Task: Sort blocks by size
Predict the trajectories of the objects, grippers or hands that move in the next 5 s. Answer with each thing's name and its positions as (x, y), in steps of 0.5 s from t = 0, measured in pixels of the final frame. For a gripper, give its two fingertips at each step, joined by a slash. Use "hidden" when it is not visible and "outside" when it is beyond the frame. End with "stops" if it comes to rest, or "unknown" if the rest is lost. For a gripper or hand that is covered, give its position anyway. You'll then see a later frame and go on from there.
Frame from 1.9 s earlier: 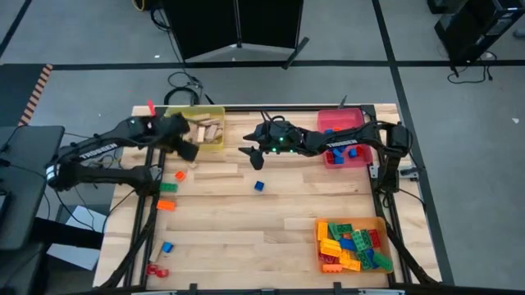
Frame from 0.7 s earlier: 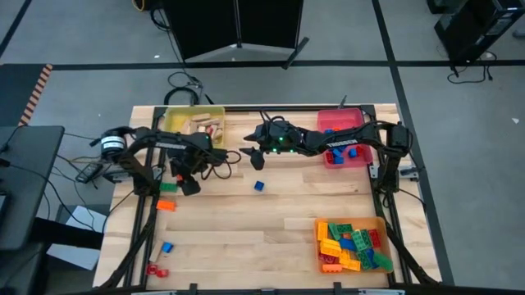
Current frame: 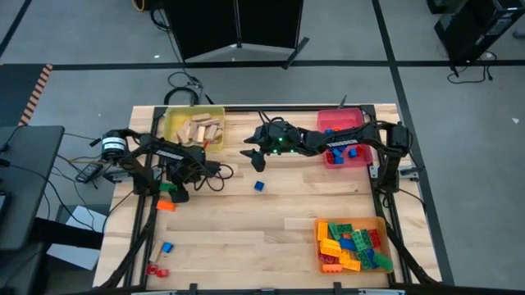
green toy brick: (168, 188) (167, 189) (182, 188) hidden (237, 145) (245, 144) (251, 143) (262, 146) (286, 152) (306, 161) hidden
robot's left gripper: (167, 180)/(169, 193) (166, 185)/(167, 196) (181, 184)/(182, 191) (219, 159)/(223, 165) (242, 144)/(245, 151) (250, 144)/(252, 152) (259, 144)/(260, 152) (259, 142)/(262, 151) (244, 133)/(248, 145) (223, 148)/(229, 159) (223, 167)/(227, 180)
robot's right gripper: (240, 152)/(244, 142) (240, 154)/(244, 145) (255, 158)/(259, 149) (264, 147)/(266, 136) (255, 152)/(255, 141) (250, 148)/(249, 135) (250, 149)/(248, 137) (250, 147)/(248, 139) (263, 143)/(264, 135) (310, 177)/(315, 173) (317, 226)/(324, 223)

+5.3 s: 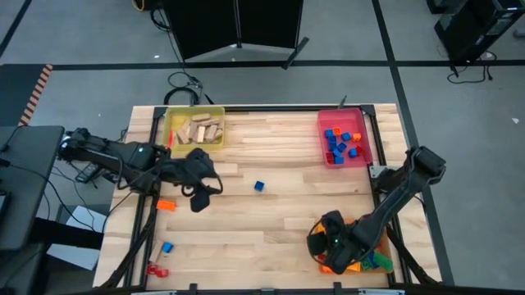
small blue block: (259, 186) (259, 186) (259, 186) (259, 186) (259, 186) (271, 172) (283, 159) (295, 145) (324, 140) (331, 140) hidden
robot's left gripper: (219, 177)/(221, 191) (207, 185)/(209, 199) (220, 179)/(224, 193) (226, 170)/(233, 190) (231, 174)/(236, 195) (232, 174)/(237, 196) (234, 174)/(238, 195) (234, 173)/(238, 194) (229, 171)/(236, 192) (203, 190)/(213, 209) (175, 217)/(188, 233)
robot's right gripper: (318, 238)/(326, 235) (319, 236)/(331, 233) (311, 197)/(321, 191) (279, 185)/(287, 173) (262, 191)/(266, 179) (256, 192)/(260, 182) (259, 188)/(261, 182) (290, 150)/(294, 144) (328, 147)/(334, 146) (324, 149)/(341, 144) (313, 141)/(326, 134)

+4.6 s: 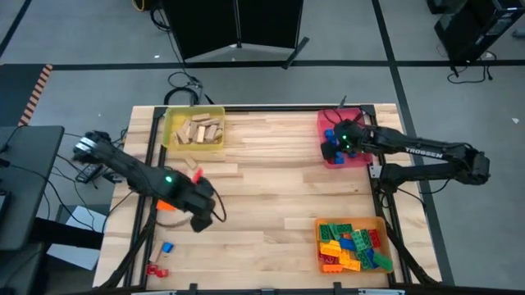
robot's left gripper: (196, 197)/(206, 215) (174, 219)/(187, 236) (166, 231)/(176, 249) (167, 238)/(178, 257) (167, 240)/(177, 258) (161, 242)/(171, 261) (162, 246)/(171, 261) (164, 247)/(170, 258) (166, 248)/(170, 255) (180, 249)/(183, 254) (219, 225)/(223, 229)
robot's right gripper: (323, 147)/(339, 142) (310, 141)/(323, 134) (309, 143)/(320, 136) (307, 142)/(319, 135) (305, 143)/(315, 136) (304, 145)/(314, 137) (304, 146)/(314, 140) (303, 150)/(312, 144) (300, 152)/(309, 146) (296, 157)/(300, 148) (298, 165)/(298, 152)

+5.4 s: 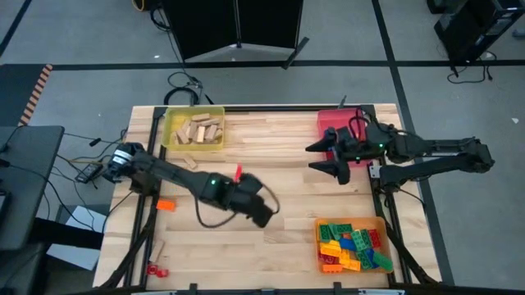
small blue block: hidden (290, 181) (300, 172) (301, 170) (302, 171) (301, 175) (305, 157) (331, 144) hidden hidden hidden
robot's left gripper: (255, 202)/(259, 206) (291, 183)/(294, 186) (304, 170)/(306, 173) (304, 171)/(306, 173) (304, 171)/(306, 173) (305, 165)/(308, 169) (301, 153)/(304, 158) (268, 165)/(275, 170) (244, 186)/(251, 194) (212, 216)/(218, 226) (183, 208)/(185, 218)
robot's right gripper: (307, 165)/(305, 150) (310, 179)/(307, 161) (310, 181)/(308, 161) (300, 187)/(298, 165) (299, 184)/(297, 167) (298, 181)/(297, 170) (300, 164)/(302, 153) (324, 139)/(329, 133) (337, 143)/(343, 139) (334, 150)/(344, 145) (327, 149)/(339, 147)

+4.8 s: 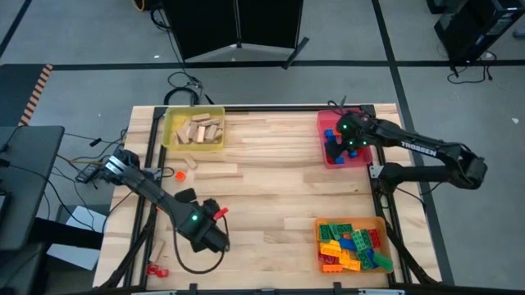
long orange toy brick: hidden (166, 205) (166, 205) (165, 202) (174, 204) (221, 194) (254, 177) (264, 161) (267, 155) (285, 154) hidden
robot's left gripper: (193, 213)/(197, 223) (171, 204)/(170, 214) (167, 201)/(166, 211) (168, 196)/(167, 206) (169, 197)/(169, 205) (220, 195)/(223, 201) (267, 157)/(270, 163) (268, 150)/(272, 155) (267, 151)/(271, 156) (266, 146)/(273, 154) (267, 141)/(273, 151)
robot's right gripper: (329, 151)/(341, 148) (326, 136)/(335, 135) (322, 130)/(329, 129) (303, 144)/(311, 141) (300, 150)/(308, 145) (322, 167)/(332, 159) (297, 179)/(302, 163) (271, 176)/(277, 157) (260, 163)/(266, 151) (269, 160)/(272, 154) (331, 176)/(335, 173)

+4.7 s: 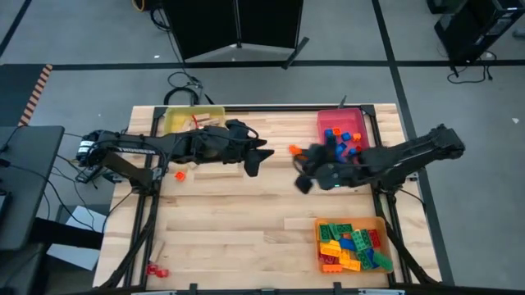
long orange toy brick: (298, 153) hidden hidden hidden hidden (370, 243) stops
robot's left gripper: (266, 142)/(273, 151) (267, 141)/(273, 151) (267, 141)/(274, 151) (267, 140)/(274, 151) (267, 140)/(274, 151) (267, 140)/(274, 151) (267, 140)/(274, 151) (269, 138)/(275, 150) (233, 152)/(244, 160) (195, 162)/(209, 167) (184, 170)/(195, 178)
robot's right gripper: (290, 157)/(293, 152) (351, 197)/(355, 194) (370, 232)/(375, 230) (364, 242)/(375, 236) (365, 240)/(376, 234) (357, 230)/(366, 223) (347, 208)/(355, 201) (334, 190)/(340, 182) (329, 183)/(336, 173) (328, 173)/(335, 164) (317, 175)/(323, 166)

